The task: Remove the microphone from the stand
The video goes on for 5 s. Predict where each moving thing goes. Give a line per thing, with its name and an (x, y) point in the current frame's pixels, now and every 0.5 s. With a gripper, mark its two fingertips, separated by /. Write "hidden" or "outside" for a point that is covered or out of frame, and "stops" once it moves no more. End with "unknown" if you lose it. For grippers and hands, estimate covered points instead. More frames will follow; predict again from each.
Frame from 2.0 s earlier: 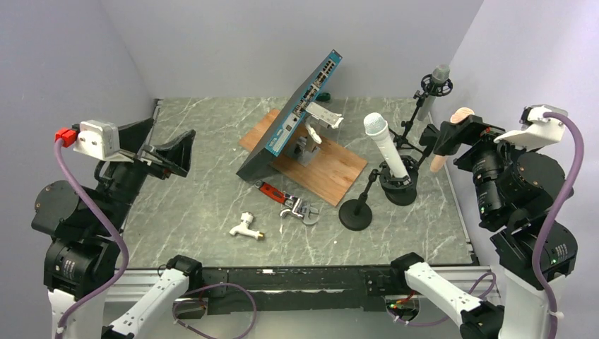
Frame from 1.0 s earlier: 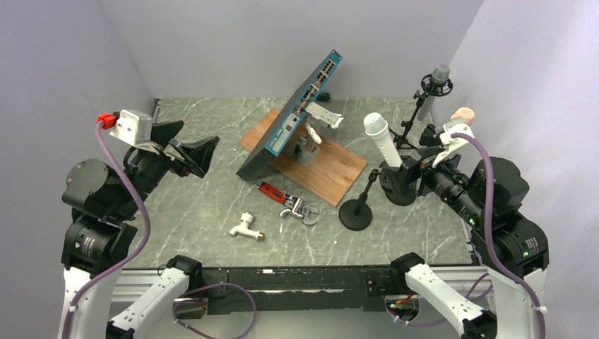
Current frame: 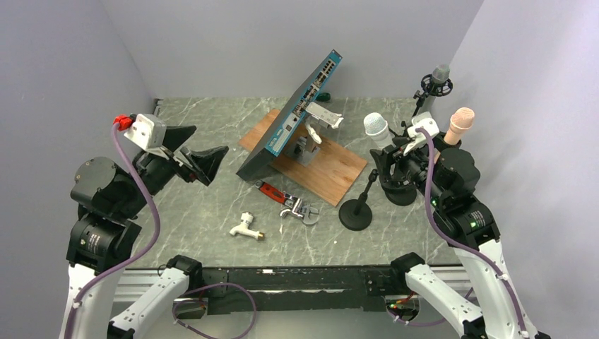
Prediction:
white microphone: (387, 147) (385, 145) (396, 121) (365, 122) (326, 151) (327, 152) (329, 149) (317, 148) (248, 139) (208, 148) (215, 156)
robot's left gripper: (197, 126)/(227, 144) (194, 129)/(225, 148) (193, 130)/(224, 148) (232, 140)/(251, 158) (294, 164)/(299, 180) (324, 156)/(331, 169) (333, 154)/(339, 163) (320, 157)/(325, 162) (208, 135)/(219, 137) (189, 151)/(198, 150) (215, 161)/(222, 160)
robot's right gripper: (371, 149)/(392, 139) (373, 145)/(385, 138) (384, 118)/(398, 112) (347, 117)/(352, 111) (320, 141)/(321, 138) (322, 143)/(322, 140) (325, 140)/(326, 137) (330, 141)/(337, 132) (378, 143)/(400, 131) (385, 153)/(413, 144) (401, 156)/(431, 148)

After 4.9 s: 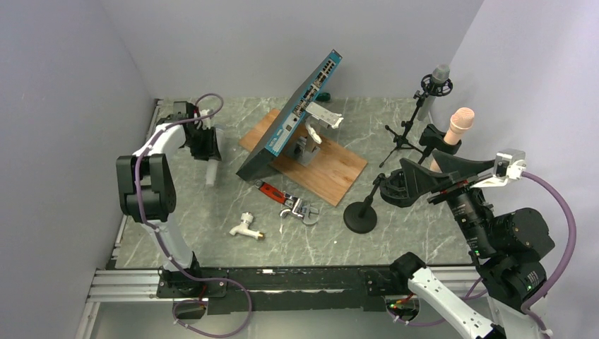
robot's left gripper: (213, 160)/(220, 159) (218, 167)/(224, 166) (218, 169)/(228, 167) (208, 165)/(229, 163) (192, 147)/(218, 145) (253, 127)/(277, 144) (339, 142)/(358, 156) (367, 161)/(381, 168) (371, 172)/(383, 178) (376, 173)/(386, 178) (366, 185)/(375, 190)
robot's right gripper: (402, 156)/(432, 149) (389, 153)/(419, 146) (388, 155)/(417, 148) (390, 158)/(420, 151) (392, 160)/(422, 153) (391, 160)/(422, 153) (400, 162)/(430, 156) (403, 165)/(433, 158) (403, 165)/(432, 159) stops

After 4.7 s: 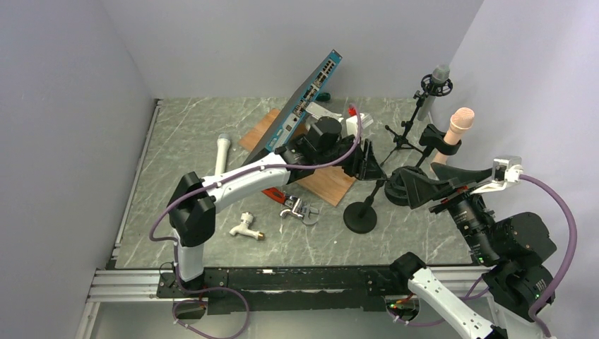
peach microphone: (451, 138) (451, 138) (451, 138) (451, 138) (451, 138) hidden hidden hidden hidden (412, 110) (368, 110)
black round-base stand with clip: (416, 169) (416, 169) (416, 169) (416, 169) (416, 169) (416, 169) (416, 169) (416, 168) (406, 159) (381, 149) (346, 156)
robot's left gripper: (375, 173)/(384, 178) (364, 189)/(374, 193) (350, 177)/(369, 189) (304, 128)/(326, 153) (247, 142)/(274, 168) (243, 147)/(269, 174) (248, 149)/(273, 177) (253, 150)/(277, 178) (255, 151)/(279, 179) (258, 152)/(282, 178) (276, 149)/(300, 172)
robot's right gripper: (402, 167)/(431, 161) (399, 168)/(428, 162) (397, 168)/(426, 162) (394, 162)/(426, 160) (444, 142)/(483, 159) (443, 128)/(482, 142) (440, 126)/(474, 138) (441, 125)/(461, 132) (434, 118)/(449, 122) (408, 88)/(423, 90) (356, 104)/(370, 101)

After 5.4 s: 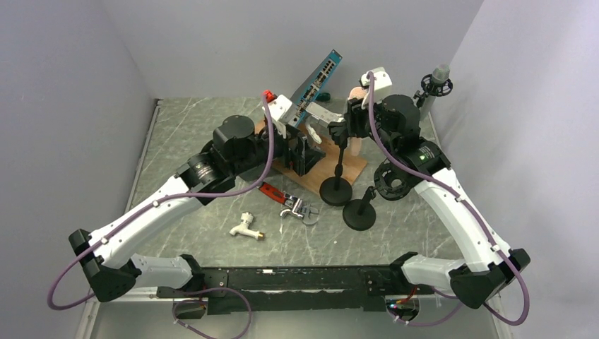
peach microphone: (357, 121) (358, 127) (358, 127) (359, 127) (362, 123) (363, 107) (358, 123) (353, 127) (354, 127) (366, 102) (399, 86)
black round-base stand with clip: (341, 164) (341, 166) (341, 166) (341, 166) (345, 162) (353, 149) (341, 167) (336, 169) (336, 169) (337, 169) (342, 169)
robot's left gripper: (302, 133)/(325, 153) (316, 135)/(337, 154) (328, 135)/(346, 155) (335, 133)/(350, 150) (343, 136)/(352, 148) (343, 118)/(353, 131) (337, 137)/(346, 149) (333, 136)/(345, 151) (337, 143)/(345, 154) stops
robot's right gripper: (345, 114)/(359, 109) (346, 120)/(359, 114) (347, 120)/(360, 114) (347, 120)/(359, 115) (350, 117)/(363, 113) (352, 94)/(367, 88) (342, 118)/(354, 111) (339, 120)/(350, 113) (338, 122)/(349, 115) (345, 92)/(358, 86) (395, 59)/(412, 57)

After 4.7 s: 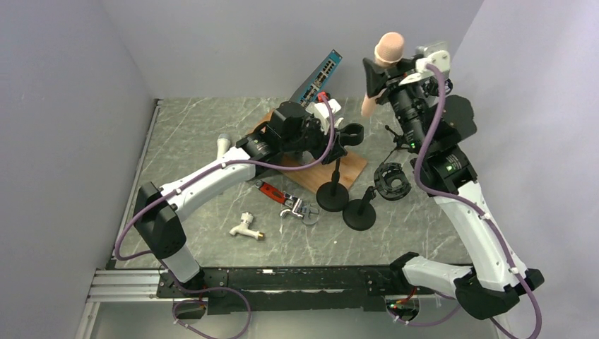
peach microphone: (381, 72) (417, 99) (452, 125) (464, 137) (471, 142) (464, 143) (438, 142) (359, 145) (338, 148) (261, 119) (190, 95)
black round-base stand with clip: (337, 169) (347, 169) (356, 169) (376, 160) (397, 173) stops
robot's left gripper: (338, 141)/(346, 153) (342, 137)/(350, 148) (367, 133)/(375, 144) (387, 126)/(394, 137) (409, 141)/(415, 153) (401, 134)/(412, 156) (367, 132)/(373, 163) (346, 150)/(355, 173) (341, 166)/(346, 174) (306, 144)/(314, 152) (189, 110)/(201, 112)
robot's right gripper: (366, 58)/(382, 53) (419, 82)/(436, 81) (437, 105)/(454, 104) (449, 116)/(466, 116) (457, 120)/(474, 120) (456, 125)/(473, 125) (421, 116)/(435, 116) (343, 127)/(351, 124) (336, 137)/(341, 134) (351, 142)/(371, 132) (384, 148)/(411, 138)

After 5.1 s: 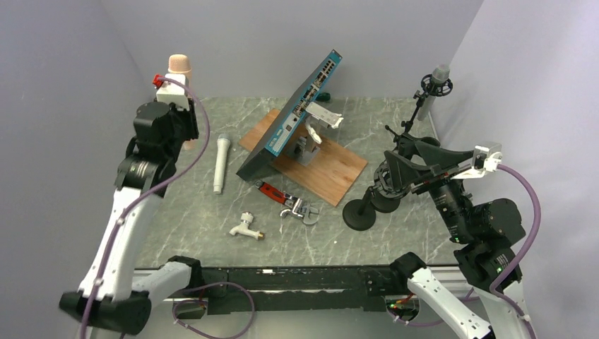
peach microphone: (183, 99) (193, 150) (205, 157) (207, 160) stops
robot's left gripper: (181, 114)/(193, 115) (192, 159)/(201, 158) (203, 167)/(210, 166) (204, 168)/(212, 167) (202, 168)/(214, 166) (195, 150)/(212, 149) (196, 135)/(218, 135) (213, 131)/(234, 134) stops
robot's right gripper: (387, 149)/(416, 140) (397, 150)/(428, 143) (398, 148)/(430, 143) (399, 147)/(430, 142) (398, 147)/(429, 142) (388, 149)/(419, 145) (407, 149)/(440, 150) (407, 154)/(440, 161) (414, 138)/(431, 142) (409, 133)/(428, 136) (408, 133)/(422, 135)

